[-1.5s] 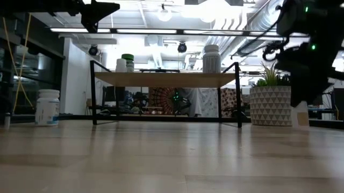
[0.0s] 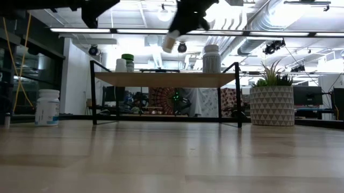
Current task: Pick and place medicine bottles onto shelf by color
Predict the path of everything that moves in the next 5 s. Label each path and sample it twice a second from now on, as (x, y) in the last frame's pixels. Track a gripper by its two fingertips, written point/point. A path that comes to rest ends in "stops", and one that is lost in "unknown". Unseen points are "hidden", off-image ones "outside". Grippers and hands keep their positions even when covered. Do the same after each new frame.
small white bottle with tan label: (170, 41) (157, 39) (143, 37) (133, 33) (131, 31) (128, 33) (123, 37) (119, 43) (115, 48) (118, 54) (118, 61)
robot's left gripper: outside outside (118, 29)/(120, 20) (128, 34)/(127, 27) (133, 35)/(133, 29) (132, 34)/(132, 32) (118, 25)/(119, 22) (109, 40)/(111, 36) (115, 49)/(120, 47) (114, 54)/(121, 53) (115, 62)/(121, 61)
robot's right gripper: (170, 33)/(174, 37) (142, 37)/(145, 41) (143, 38)/(146, 42) (137, 22)/(138, 27) (135, 19)/(137, 24) (139, 19)/(141, 28) (175, 32)/(176, 39) (206, 19)/(208, 28) (205, 15)/(207, 24) stops

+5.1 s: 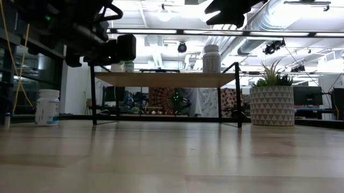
robot's left gripper: (115, 62)/(121, 62) (113, 63)/(125, 62) (109, 54)/(126, 54) (123, 9)/outside outside outside outside outside outside stops
robot's right gripper: (205, 14)/(207, 24) (205, 14)/(207, 24) (205, 14)/(207, 24) (209, 15)/(210, 25) (238, 19)/(235, 30) (242, 2)/(238, 19) outside/(339, 53) outside outside outside outside

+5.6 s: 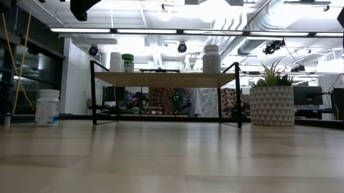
amber pill bottle: hidden hidden hidden hidden (214, 27) (218, 56) (219, 64) stops
robot's right gripper: outside outside outside outside (213, 22)/(219, 27) (216, 53)/(224, 55) (216, 62)/(224, 64) (217, 63)/(224, 64) (213, 56)/(223, 59) (234, 30)/(239, 39) outside/(231, 7)

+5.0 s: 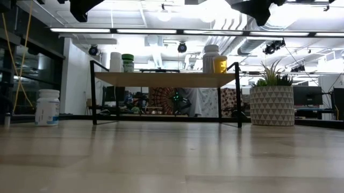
white bottle with blue label: (47, 108) (47, 108) (47, 108) (47, 108) (46, 108) (54, 87) (91, 44) (131, 33) (133, 49) (130, 59) (129, 62)
robot's left gripper: outside (98, 41)/(101, 29) (53, 79)/(61, 79) (47, 92)/(53, 94) (46, 97)/(49, 98) (47, 91)/(49, 90) (89, 18)/(90, 8) (137, 33)/(139, 29) (133, 46)/(136, 43) (126, 56)/(129, 53) (127, 58)/(131, 55)
robot's right gripper: outside/(231, 7) outside/(230, 10) outside/(231, 14) outside/(231, 15) outside/(231, 15) outside/(231, 15) outside/(231, 17) (238, 0)/(232, 19) (239, 3)/(233, 21) stops

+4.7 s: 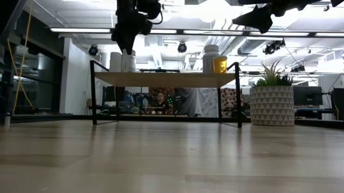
white bottle with barcode label: hidden hidden hidden hidden hidden hidden hidden hidden hidden (289, 40) (213, 41)
robot's left gripper: (125, 57)/(128, 55) (129, 54)/(134, 51) (146, 6)/outside outside outside outside outside stops
robot's right gripper: (238, 4)/(233, 22) (238, 4)/(233, 22) (238, 4)/(233, 22) (238, 3)/(233, 22) (245, 19)/(246, 40) outside outside outside outside outside/(276, 6) (212, 35)/(218, 37)

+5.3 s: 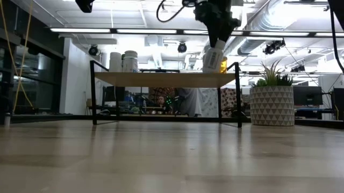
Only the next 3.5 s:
robot's left gripper: outside outside outside (82, 34)/(69, 10) outside outside outside outside
robot's right gripper: (214, 47)/(220, 48) (211, 48)/(220, 50) (219, 33)/(224, 38) (248, 23)/(251, 37) (239, 28)/(242, 40) stops

